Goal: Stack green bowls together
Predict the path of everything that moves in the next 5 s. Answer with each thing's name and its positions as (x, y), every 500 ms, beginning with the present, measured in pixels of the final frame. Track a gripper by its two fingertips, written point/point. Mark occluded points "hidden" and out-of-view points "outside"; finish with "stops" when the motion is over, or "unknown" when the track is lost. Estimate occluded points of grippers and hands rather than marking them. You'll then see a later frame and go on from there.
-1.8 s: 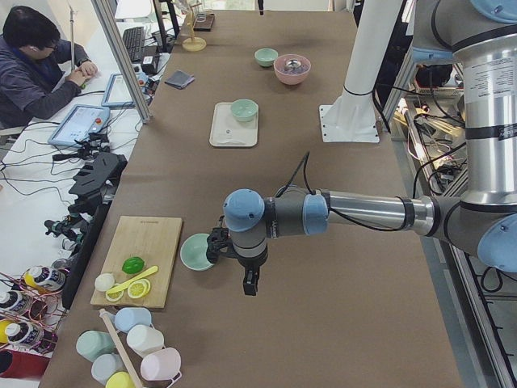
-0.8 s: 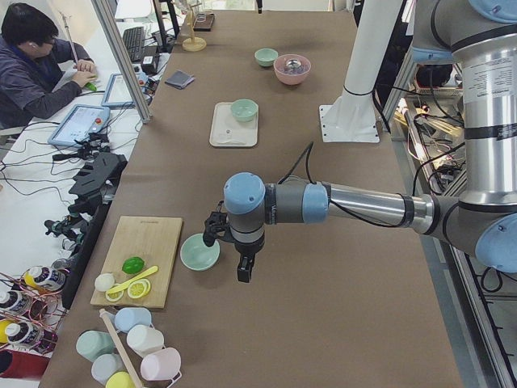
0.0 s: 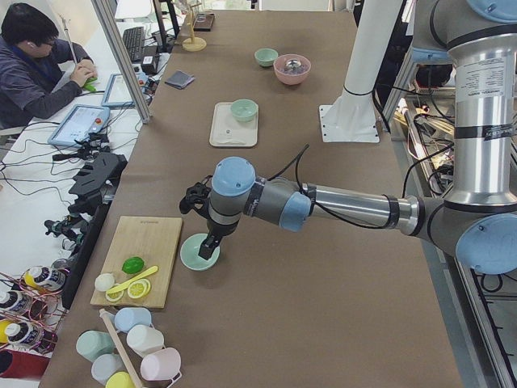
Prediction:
robot's left gripper: (208, 255)/(224, 231) (198, 252)/(216, 229) (188, 267)/(203, 243) (185, 273)/(198, 251) (184, 276)/(195, 258) (191, 271)/(193, 267) (192, 270)/(194, 266) (193, 271)/(195, 267) (195, 265)/(197, 261) (194, 259)/(196, 255) (191, 262)/(194, 256)
robot's right gripper: (251, 7)/outside (249, 15)/(245, 7) (247, 31)/(244, 23) (246, 36)/(244, 28) stops

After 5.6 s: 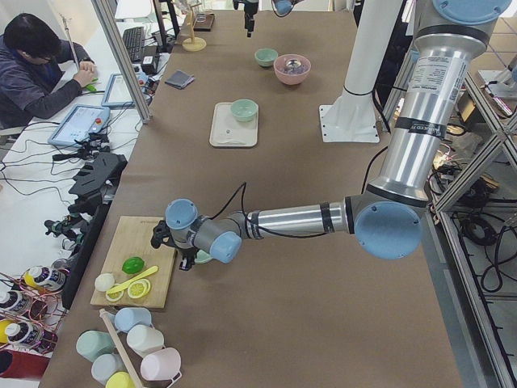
green bowl: (199, 246) (200, 245) (200, 245) (201, 240) (197, 213) (208, 177) (224, 138) (239, 100) (241, 101) (242, 103) (243, 106)
robot's left gripper: (192, 264)/(194, 258) (194, 265)/(196, 259) (197, 265)/(199, 259) (198, 262)/(198, 260) (191, 234)/(191, 233) (204, 178)/(204, 177) (224, 132)/(224, 132) (242, 109)/(242, 108) (246, 111)/(246, 111) (246, 115)/(245, 114) (246, 117)/(246, 116)

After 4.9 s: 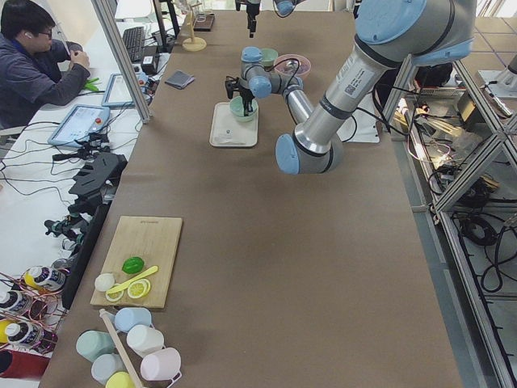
robot's left gripper: (246, 116)/(246, 116) (247, 117)/(247, 117) (247, 117)/(247, 117) (245, 117)/(244, 109) (233, 133)/(235, 117) (233, 201)/(235, 183) (240, 217)/(241, 198) stops
robot's right gripper: (249, 36)/(248, 28) (249, 36)/(248, 28) (249, 36)/(248, 28) (249, 36)/(248, 28) (250, 37)/(248, 29) (252, 41)/(249, 33) (261, 45)/(259, 38) (262, 50)/(261, 44) (262, 53)/(262, 49) stops

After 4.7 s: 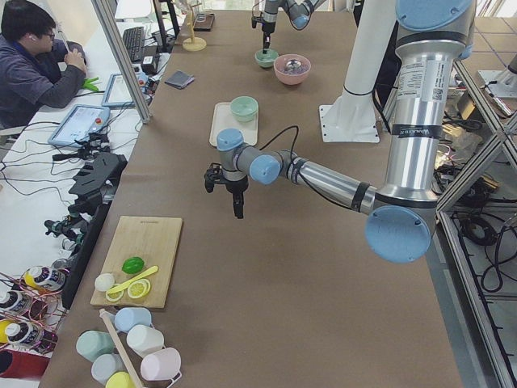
green bowl: (266, 57) (264, 56) (263, 55) (258, 51) (240, 42) (237, 64) (236, 80) (238, 88) (240, 96) (239, 99) (240, 102)
robot's left gripper: (240, 218)/(241, 200) (241, 219)/(242, 200) (241, 219)/(242, 201) (241, 220)/(242, 202) (242, 221)/(242, 203) (242, 220)/(242, 202) (231, 232)/(234, 210) (221, 291)/(230, 261) (226, 314)/(235, 282) (230, 319)/(239, 286) (230, 318)/(239, 285)
robot's right gripper: (263, 52)/(262, 51) (263, 51)/(262, 50) (262, 51)/(262, 50) (258, 44)/(258, 43) (237, 35)/(237, 35) (229, 58)/(229, 58) (237, 74)/(237, 73) (243, 81)/(243, 80) (240, 86)/(240, 86) (237, 90)/(237, 90) (238, 93)/(239, 93)

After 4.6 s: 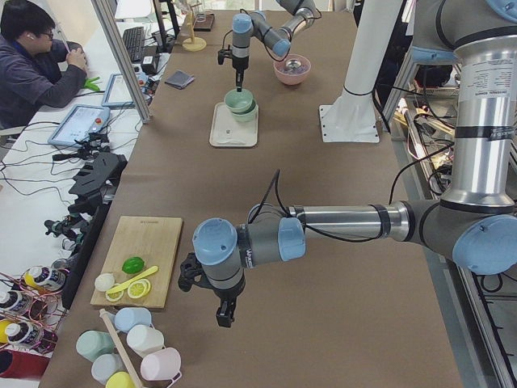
robot's left gripper: (231, 319)/(239, 286) (230, 318)/(239, 285) (230, 318)/(238, 285) (229, 317)/(238, 284) (229, 317)/(238, 284) (230, 317)/(238, 285) (230, 318)/(239, 285) (230, 318)/(239, 285) (232, 319)/(240, 286) (227, 304)/(230, 272) (222, 289)/(225, 259)
robot's right gripper: (237, 91)/(237, 90) (239, 95)/(240, 94) (241, 95)/(241, 95) (240, 95)/(240, 94) (240, 94)/(240, 94) (240, 94)/(240, 94) (240, 95)/(240, 94) (239, 97)/(240, 94) (234, 91)/(235, 82) (229, 69)/(230, 61) (234, 40)/(232, 32)

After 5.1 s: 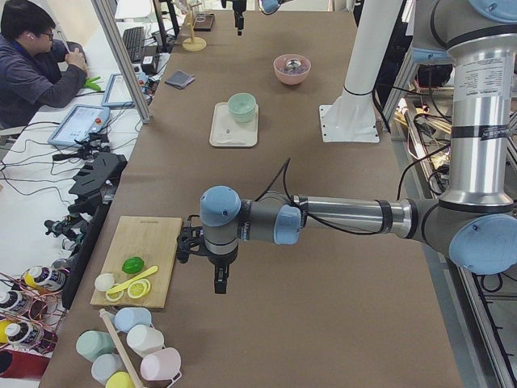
robot's left gripper: (222, 289)/(225, 259) (223, 289)/(226, 260) (224, 290)/(227, 260) (224, 289)/(227, 260) (226, 288)/(229, 259) (232, 292)/(234, 262) (237, 295)/(239, 265) (238, 296)/(239, 266) (242, 299)/(243, 269) stops
robot's right gripper: (237, 35)/(235, 28) (259, 16)/(258, 8) (264, 8)/outside (263, 4)/outside (263, 5)/outside (264, 5)/outside (264, 6)/outside stops

